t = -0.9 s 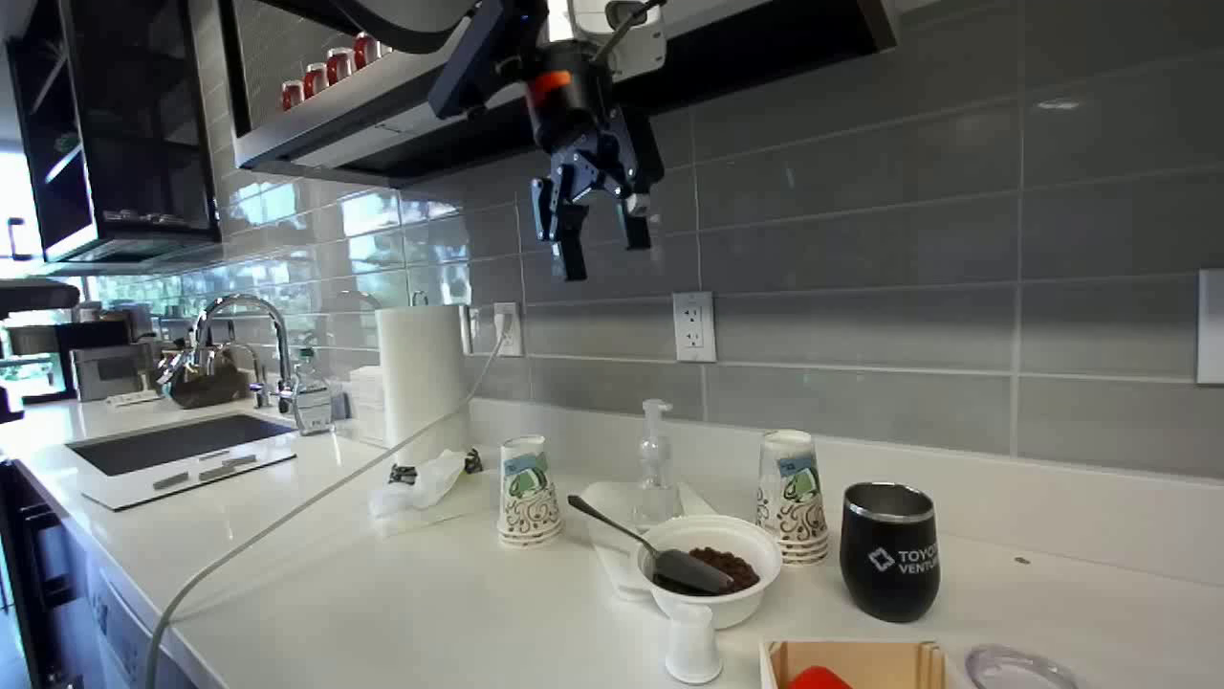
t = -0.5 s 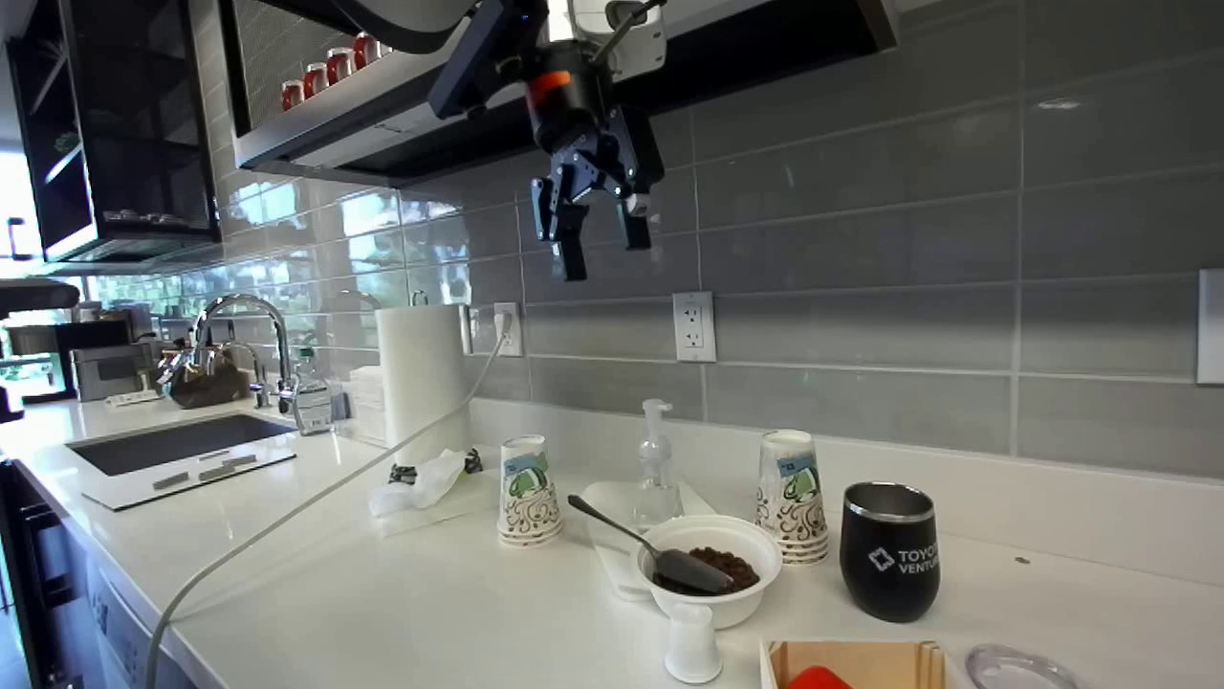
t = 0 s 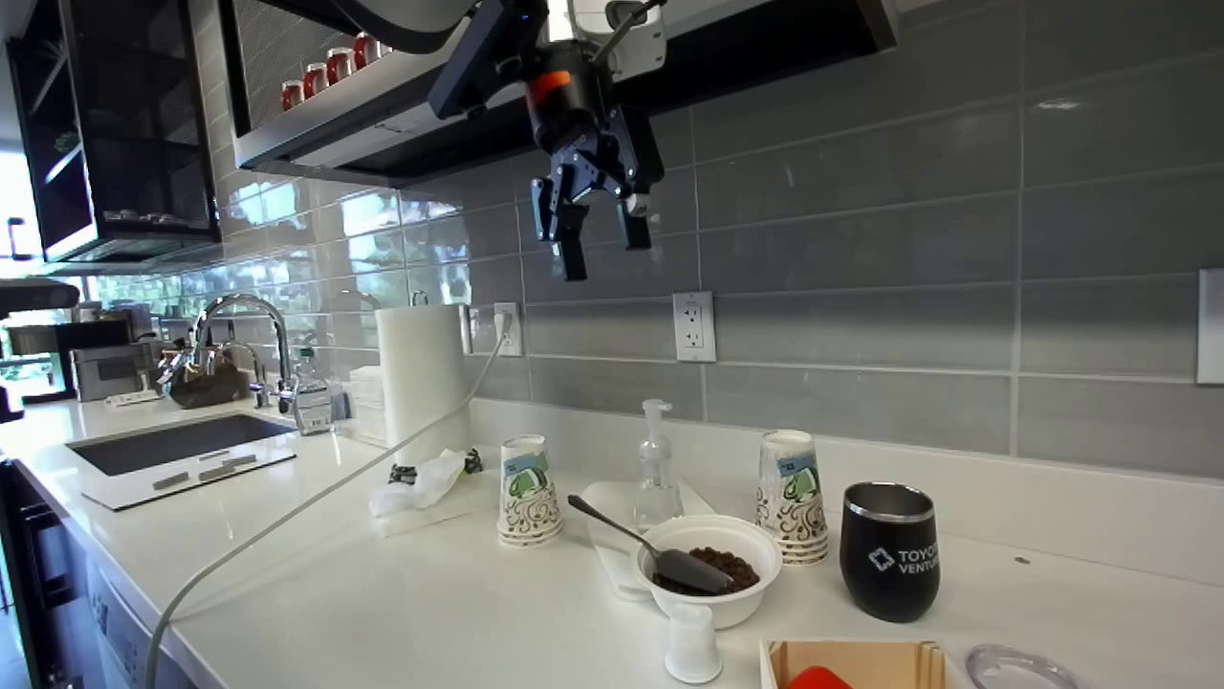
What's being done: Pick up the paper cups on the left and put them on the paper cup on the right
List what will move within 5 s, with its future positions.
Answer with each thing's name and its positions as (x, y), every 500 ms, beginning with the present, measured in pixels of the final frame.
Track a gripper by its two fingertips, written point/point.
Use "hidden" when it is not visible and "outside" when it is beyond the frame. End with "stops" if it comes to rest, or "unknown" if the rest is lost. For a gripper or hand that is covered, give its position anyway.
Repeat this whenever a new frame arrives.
patterned paper cup stack: (528, 486) (528, 486) (528, 486) (528, 486) (528, 486) (528, 486) (528, 486) (528, 486) (528, 477) (528, 463) (528, 450)
patterned paper cup stack: (528, 498) (528, 498) (528, 498) (528, 498) (528, 498) (528, 498) (528, 498) (528, 498) (528, 489) (528, 475) (528, 461)
gripper: (642, 250)/(582, 280) (642, 250)/(582, 280) (625, 275)/(566, 301) (560, 354)/(519, 352) (567, 384)/(536, 366) (549, 427)/(520, 402) (549, 447)/(522, 420) (546, 457)/(529, 439) (540, 447)/(538, 445) (536, 445)/(535, 444) (539, 415)/(538, 414)

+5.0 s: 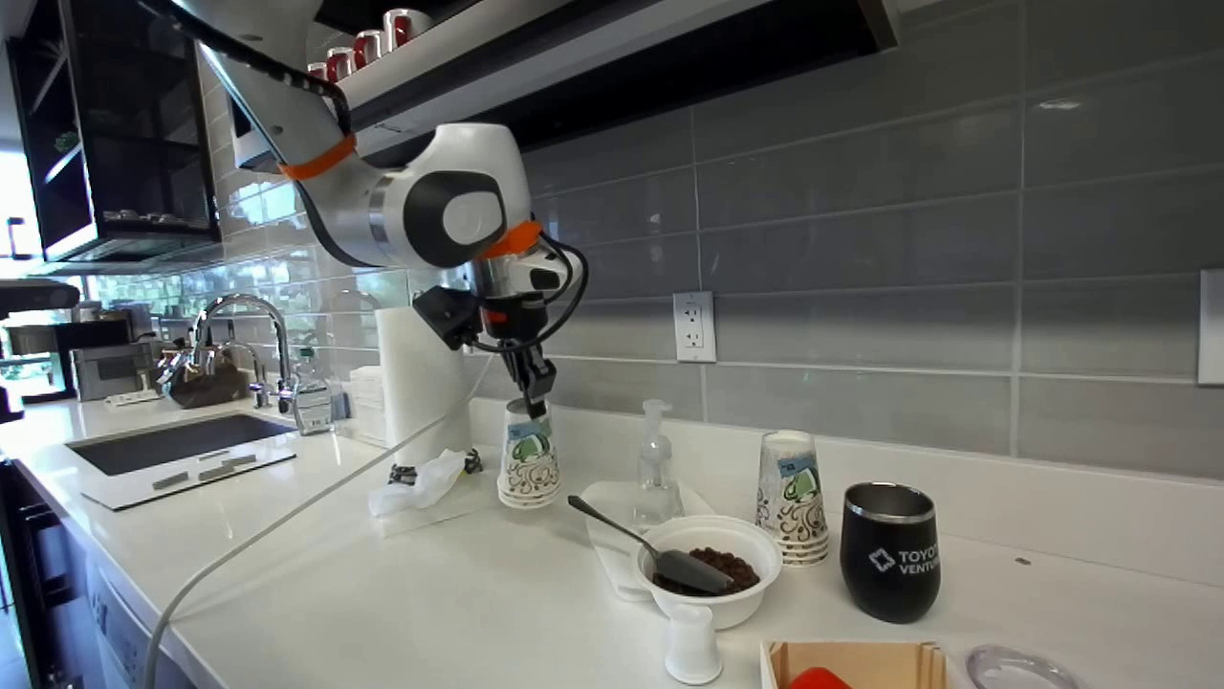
patterned paper cup stack: (528, 450) (531, 447) (601, 458) (718, 427) (776, 392) (775, 380) (773, 381) (783, 388) (786, 400) (785, 423) (788, 452)
patterned paper cup stack: (528, 461) (529, 461) (597, 507) (703, 530) (752, 529) (747, 535) stops
metal spoon: (662, 553) (660, 556) (696, 576) (710, 586) (703, 585) stops
white bowl with coffee beans: (708, 568) (709, 570) (736, 573) (751, 575) stops
gripper: (539, 415)/(538, 414) (542, 393)/(542, 393) (604, 411)/(604, 410) (742, 372)/(741, 371) (812, 324)/(811, 323) (796, 322)/(795, 322) (778, 336)/(777, 336) (788, 342)/(787, 341) (789, 350)/(788, 350) (792, 359)/(784, 356) (801, 348)/(769, 337)

